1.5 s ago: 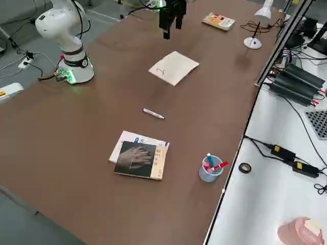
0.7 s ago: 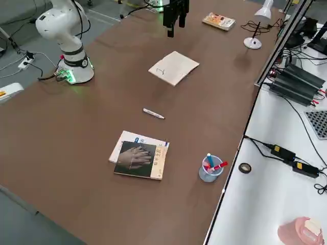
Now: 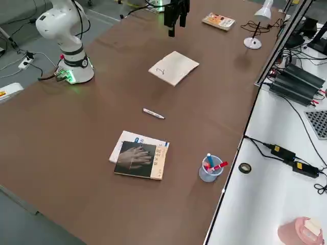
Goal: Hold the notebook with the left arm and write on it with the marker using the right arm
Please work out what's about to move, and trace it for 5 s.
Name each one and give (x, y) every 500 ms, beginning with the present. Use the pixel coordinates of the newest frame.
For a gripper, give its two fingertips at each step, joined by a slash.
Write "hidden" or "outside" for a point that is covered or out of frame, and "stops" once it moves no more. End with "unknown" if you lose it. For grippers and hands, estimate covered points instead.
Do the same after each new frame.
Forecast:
robot's left gripper: outside outside outside (187, 10)/(193, 5) (182, 30)/(187, 25) (182, 44)/(187, 38) (183, 48)/(187, 41) (181, 53)/(186, 45) (180, 57)/(185, 50) (179, 59)/(184, 52) (179, 59)/(185, 52)
robot's right gripper: (172, 36)/(182, 26) (172, 36)/(182, 27) (174, 50)/(183, 40) (176, 51)/(185, 41) (176, 45)/(184, 35) (175, 43)/(184, 33) (174, 35)/(183, 25) (172, 33)/(182, 24) (173, 31)/(182, 21) (173, 25)/(182, 16) (171, 24)/(181, 15)

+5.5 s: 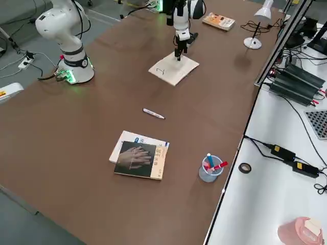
robot's right gripper: (170, 24)/(180, 15) (170, 24)/(180, 15) (170, 24)/(179, 16) (170, 24)/(179, 16) (171, 28)/(179, 19) (174, 53)/(178, 42) (177, 82)/(177, 69) (176, 107)/(175, 95) (167, 117)/(167, 105) (161, 119)/(161, 107) (156, 120)/(157, 108)

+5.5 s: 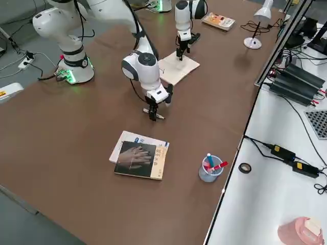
robot's right gripper: (155, 120)/(157, 107) (154, 119)/(156, 107) (155, 119)/(156, 107) (153, 120)/(155, 108) (152, 120)/(154, 108) (152, 120)/(154, 109) (152, 120)/(153, 115) (152, 119)/(153, 117) (152, 119)/(153, 117) (153, 110)/(154, 107) (159, 92)/(161, 91)

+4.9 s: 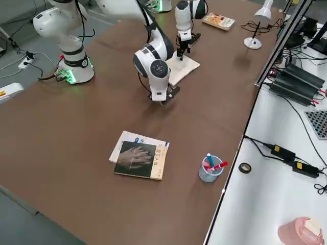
robot's right gripper: (158, 95)/(159, 94) (166, 78)/(168, 76) (170, 63)/(173, 62) (170, 58)/(173, 58) (169, 56)/(171, 56) (165, 61)/(168, 61) (164, 64)/(166, 64) (164, 64)/(166, 64) (164, 64)/(166, 64) (163, 63)/(166, 63) (164, 62)/(166, 61)

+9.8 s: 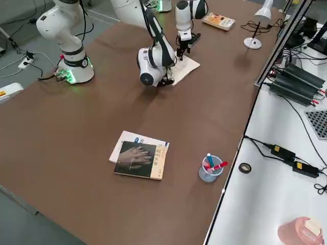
white marker: (170, 69) (170, 68) (171, 67) (170, 66) (170, 65) (164, 76) (156, 91) (151, 103) (149, 106) (147, 110) (146, 112)
robot's left gripper: (182, 59)/(188, 53) (182, 59)/(188, 53) (182, 59)/(188, 53) (182, 59)/(188, 53) (182, 59)/(188, 53) (182, 59)/(188, 53) (182, 59)/(188, 53) (182, 59)/(189, 53) (184, 57)/(191, 50) (192, 45)/(199, 38) (208, 25)/(216, 20)
robot's right gripper: (168, 63)/(170, 63) (169, 63)/(171, 62) (169, 62)/(172, 61) (170, 64)/(172, 63) (168, 65)/(170, 64) (158, 76)/(160, 74) (152, 93)/(153, 90) (151, 107)/(152, 105) (145, 114)/(147, 111) stops

